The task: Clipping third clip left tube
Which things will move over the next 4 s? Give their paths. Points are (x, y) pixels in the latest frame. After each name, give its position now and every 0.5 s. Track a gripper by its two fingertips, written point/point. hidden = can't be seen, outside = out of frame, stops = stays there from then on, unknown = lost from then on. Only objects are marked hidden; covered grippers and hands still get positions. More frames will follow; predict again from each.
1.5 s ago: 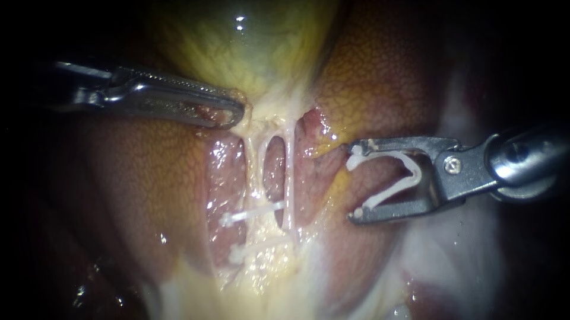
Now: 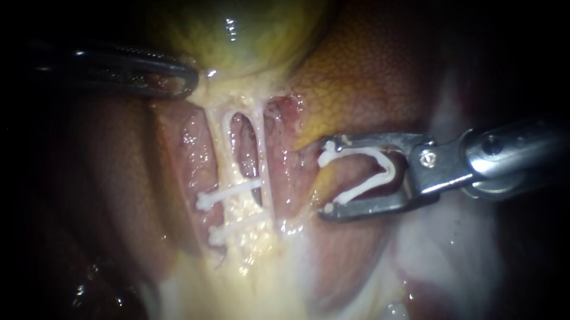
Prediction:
white surgical clip: (357, 176) (313, 182) (283, 181) (274, 173) (259, 167) (232, 169) (214, 177) (215, 161) (218, 153)
left gripper: (197, 76)/(193, 86) (201, 80)/(198, 91) (205, 85)/(201, 95) (207, 88)/(203, 98) (209, 91)/(206, 100) (209, 92)/(206, 101) (206, 90)/(202, 100) stops
right gripper: (320, 143)/(319, 215) (277, 152)/(277, 222) (249, 154)/(250, 219) (242, 148)/(243, 208) (232, 146)/(229, 201) (195, 148)/(206, 201) (173, 164)/(190, 213) (174, 146)/(190, 193) (177, 149)/(189, 182)

